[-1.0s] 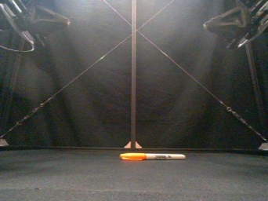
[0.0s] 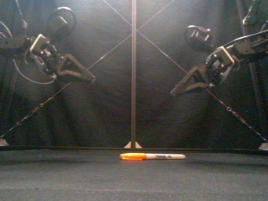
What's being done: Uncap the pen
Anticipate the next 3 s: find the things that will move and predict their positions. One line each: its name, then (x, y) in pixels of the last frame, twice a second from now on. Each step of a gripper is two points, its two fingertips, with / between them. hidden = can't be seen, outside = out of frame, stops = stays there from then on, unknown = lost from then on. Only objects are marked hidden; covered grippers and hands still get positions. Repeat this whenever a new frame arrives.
marker pen with orange cap: (152, 157) (152, 157) (152, 156) (141, 135) (131, 120) stops
robot's left gripper: (89, 75)/(87, 71) (98, 95)/(94, 88) (99, 95)/(95, 89) (103, 92)/(100, 85) (107, 99)/(105, 92) (110, 110)/(109, 105) (110, 110)/(109, 107)
robot's right gripper: (176, 86)/(176, 86) (168, 115)/(164, 119) (171, 143)/(167, 143) (158, 128)/(157, 129) (147, 111)/(147, 112) stops

